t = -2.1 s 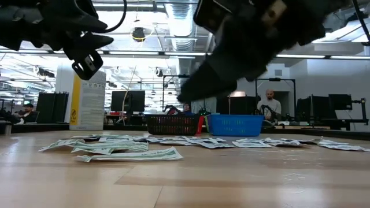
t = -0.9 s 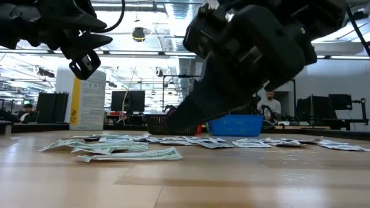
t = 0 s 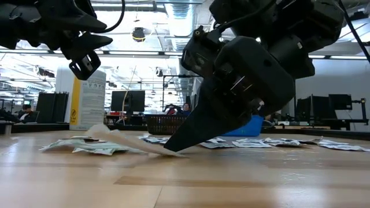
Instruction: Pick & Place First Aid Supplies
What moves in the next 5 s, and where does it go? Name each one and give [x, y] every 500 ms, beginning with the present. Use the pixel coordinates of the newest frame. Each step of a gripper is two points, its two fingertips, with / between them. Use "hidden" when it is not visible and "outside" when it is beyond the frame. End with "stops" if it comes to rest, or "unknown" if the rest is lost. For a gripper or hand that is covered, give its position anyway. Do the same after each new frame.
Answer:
green and white bandage packet: [133, 142] [157, 127] [159, 135] [160, 143] [162, 150] [165, 151] [167, 151] [167, 151] [167, 151] [166, 150] [164, 149]
robot's left gripper: [111, 41]/[106, 29] [117, 44]/[113, 34] [122, 47]/[119, 35] [122, 49]/[118, 37] [120, 55]/[117, 43] stops
robot's right gripper: [176, 170]/[176, 170] [167, 81]/[167, 81] [168, 41]/[168, 41] [161, 98]/[162, 101] [136, 115]/[143, 124] [167, 149]/[162, 147] [144, 125]/[146, 132] [139, 117]/[142, 126] [164, 145]/[164, 148] [180, 160]/[178, 160] [182, 164]/[180, 161]

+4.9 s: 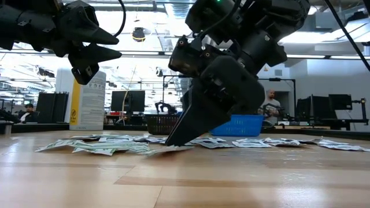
green and white bandage packet: [166, 150] [156, 145] [140, 129] [123, 88] [124, 78] [125, 68] [123, 60] [118, 55] [117, 53] [119, 54] [132, 60]
green and white bandage packet: [110, 146] [102, 144] [86, 141] [55, 135] [59, 138] [63, 141] stops
green and white bandage packet: [94, 150] [94, 150] [92, 148] [80, 147] stops
green and white bandage packet: [59, 144] [48, 145] [41, 145] [35, 147] stops
robot's left gripper: [121, 55]/[118, 43] [120, 56]/[117, 44] [120, 56]/[118, 44] [120, 56]/[118, 43] [120, 56]/[118, 44] [120, 56]/[118, 44] [120, 56]/[118, 44] [119, 58]/[117, 46] [117, 57]/[117, 52] [120, 57]/[120, 56] [134, 68]/[134, 68]
robot's right gripper: [182, 164]/[179, 161] [179, 160]/[179, 160] [158, 127]/[158, 127] [134, 74]/[134, 74] [128, 50]/[128, 50] [138, 54]/[138, 54] [134, 50]/[134, 50] [126, 41]/[126, 41] [128, 41]/[128, 41] [131, 47]/[134, 47] [159, 75]/[161, 72]

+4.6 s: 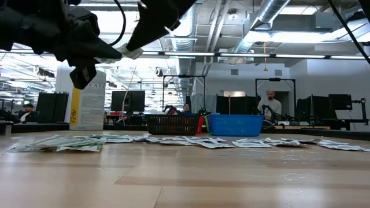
green and white bandage packet: [119, 54] [136, 62] [152, 71] [165, 77] hidden hidden hidden hidden hidden hidden hidden
robot's left gripper: [121, 58]/[121, 58] [136, 72]/[136, 71] [146, 69]/[146, 69] [170, 87]/[170, 87] [181, 92]/[181, 92] [180, 92]/[182, 90] [167, 79]/[169, 77] [143, 72]/[144, 67] [129, 80]/[128, 75] [123, 105]/[123, 102] [122, 112]/[123, 108]
robot's right gripper: [133, 49]/[135, 49] [167, 81]/[168, 77] [183, 95]/[182, 95] [188, 72]/[187, 72] [195, 73]/[195, 74] [193, 71]/[193, 72] [189, 69]/[189, 69] [173, 56]/[173, 56] [162, 48]/[162, 49] [169, 54]/[169, 54] [202, 55]/[202, 55]

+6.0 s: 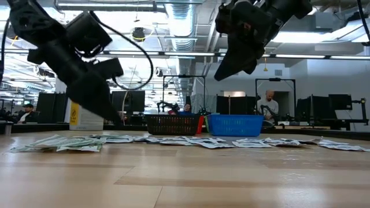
green and white bandage packet: [113, 137] [114, 137] [114, 136] [121, 126] [127, 115] [127, 114] [131, 106] [133, 99] [129, 109] [124, 123] [120, 136]
blue and white wipe packet: [139, 138] [140, 137] [140, 137] [148, 130] [155, 134] [156, 139] stops
robot's left gripper: [123, 124]/[121, 124] [120, 140]/[119, 142] [120, 140]/[119, 141] [125, 124]/[125, 124] [132, 109]/[132, 109] [132, 110]/[132, 110] [135, 105]/[135, 105] [138, 92]/[138, 92] [129, 104]/[129, 104] [124, 127]/[124, 127] [126, 127]/[126, 127]
robot's right gripper: [217, 78]/[217, 78] [216, 77]/[216, 78] [216, 77]/[216, 78] [216, 77]/[216, 77] [213, 78]/[214, 79] [205, 73]/[205, 74] [199, 72]/[199, 72] [196, 69]/[196, 70] [194, 66]/[194, 66] [193, 63]/[193, 64] [193, 62]/[193, 62]

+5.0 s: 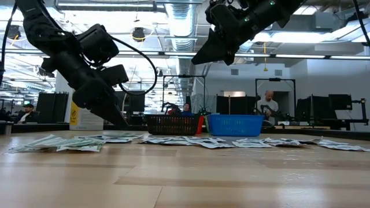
green and white bandage packet: [120, 136] [120, 136] [120, 136] [121, 137] [126, 127] [134, 104] [134, 113] [135, 129] [136, 134] stops
robot's left gripper: [126, 127]/[126, 127] [126, 127]/[125, 127] [124, 131]/[122, 131] [123, 138]/[122, 138] [130, 121]/[130, 121] [137, 101]/[137, 101] [137, 105]/[137, 105] [137, 106]/[137, 106] [134, 109]/[134, 109] [128, 132]/[127, 132] [139, 123]/[140, 123]
robot's right gripper: [193, 62]/[193, 62] [193, 62]/[193, 62] [197, 67]/[197, 67] [197, 67]/[197, 67] [197, 67]/[197, 67] [196, 66]/[197, 66] [196, 64]/[196, 64] [196, 64]/[197, 64] [199, 67]/[199, 67] stops

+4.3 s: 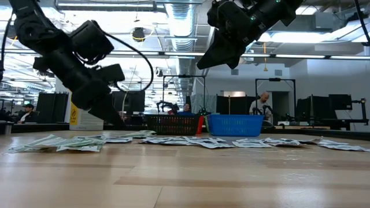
green and white bandage packet: [136, 134] [136, 134] [136, 134] [136, 135] [141, 132] [147, 128] [154, 95] [166, 79] [183, 85] [186, 106] hidden
robot's left gripper: [125, 127]/[124, 127] [139, 122]/[140, 121] [141, 124]/[143, 123] [140, 135]/[142, 135] [141, 135]/[141, 135] [151, 123]/[151, 123] [157, 91]/[157, 91] [168, 71]/[168, 71] [186, 78]/[186, 78] [183, 87]/[184, 87] [179, 87]/[181, 86]
robot's right gripper: [199, 67]/[199, 67] [200, 67]/[200, 67] [200, 67]/[200, 68] [200, 68]/[200, 68] [200, 68]/[200, 68] [201, 68]/[201, 68] [202, 70]/[202, 70] [207, 77]/[207, 77] [221, 87]/[221, 87] [234, 93]/[234, 93] [225, 89]/[225, 89]

